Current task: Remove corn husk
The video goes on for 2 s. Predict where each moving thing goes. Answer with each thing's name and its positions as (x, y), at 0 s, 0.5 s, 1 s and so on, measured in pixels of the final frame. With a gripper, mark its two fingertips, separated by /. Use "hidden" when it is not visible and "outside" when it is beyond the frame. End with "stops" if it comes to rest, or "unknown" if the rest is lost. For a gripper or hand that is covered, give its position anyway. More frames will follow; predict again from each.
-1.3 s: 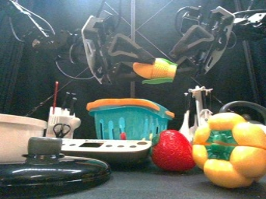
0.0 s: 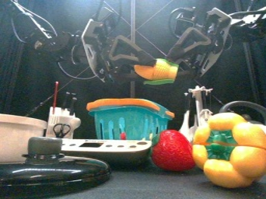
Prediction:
yellow toy corn cob: (156, 71) (156, 74) (155, 76) (157, 69) (150, 80)
green corn husk leaf: (168, 65) hidden hidden hidden (175, 67)
left gripper: (156, 63)/(148, 77) (156, 66)/(147, 79) (155, 68)/(146, 80) (157, 61)/(148, 75) (150, 71)/(140, 83)
right gripper: (165, 61)/(171, 76) (164, 64)/(169, 74) (163, 68)/(166, 73) (167, 62)/(170, 69) (177, 65)/(180, 69)

